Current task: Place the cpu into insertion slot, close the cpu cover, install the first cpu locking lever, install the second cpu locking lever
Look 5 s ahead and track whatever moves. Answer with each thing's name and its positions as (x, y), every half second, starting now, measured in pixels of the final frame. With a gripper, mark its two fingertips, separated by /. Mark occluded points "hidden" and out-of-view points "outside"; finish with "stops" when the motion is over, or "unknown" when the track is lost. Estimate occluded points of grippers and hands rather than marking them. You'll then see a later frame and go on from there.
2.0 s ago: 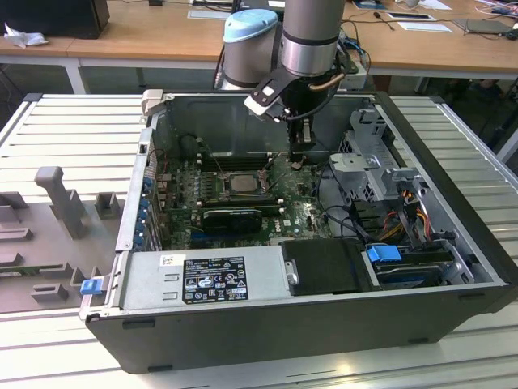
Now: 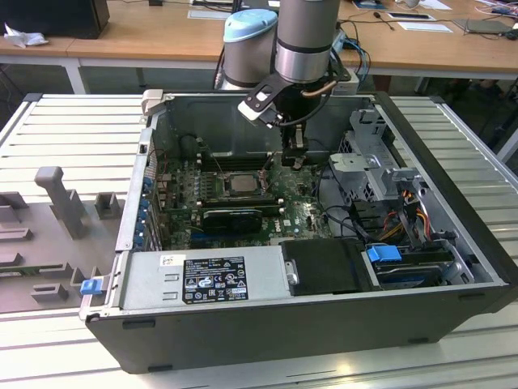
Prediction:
gripper: (287, 166)/(287, 166) (286, 166)/(286, 166) (285, 166)/(285, 166) (283, 166)/(283, 166) (282, 166)/(282, 166) (281, 166)/(281, 166) (280, 166)/(280, 166) (279, 166)/(279, 166) stops

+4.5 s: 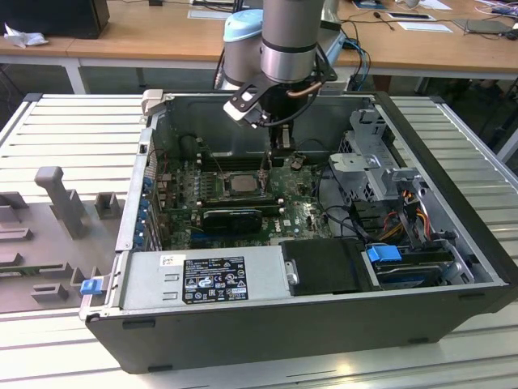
metal CPU socket cover: (265, 168) (265, 168) (264, 168) (264, 168) (263, 168) (250, 179) (245, 183) stops
gripper: (277, 166)/(277, 166) (276, 167)/(276, 166) (275, 167)/(275, 166) (274, 167)/(274, 166) (273, 167)/(273, 166) (271, 167)/(271, 166) (270, 167)/(270, 167) (269, 167)/(269, 167) stops

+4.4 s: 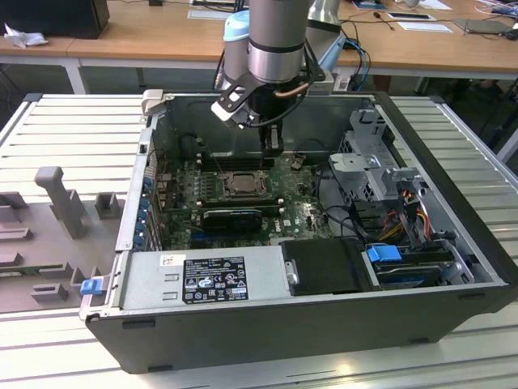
gripper: (267, 167)/(267, 167) (266, 167)/(266, 167) (261, 168)/(261, 168) (253, 170)/(253, 169) (248, 170)/(248, 170) (246, 170)/(246, 170) (246, 170)/(246, 170) (246, 169)/(246, 169) (246, 167)/(246, 167) (246, 163)/(246, 163) (247, 156)/(247, 156)

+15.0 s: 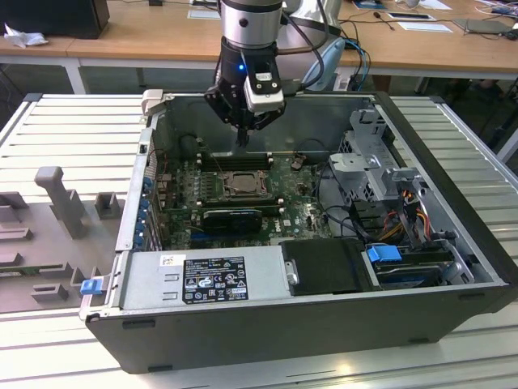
gripper: (243, 145)/(243, 145) (243, 145)/(242, 145) (243, 146)/(242, 145) (242, 146)/(242, 146) (242, 146)/(242, 146) (240, 146)/(239, 146) (235, 146)/(235, 146) (231, 146)/(231, 146) (227, 146)/(227, 146) (224, 146)/(224, 146) (218, 148)/(217, 148)

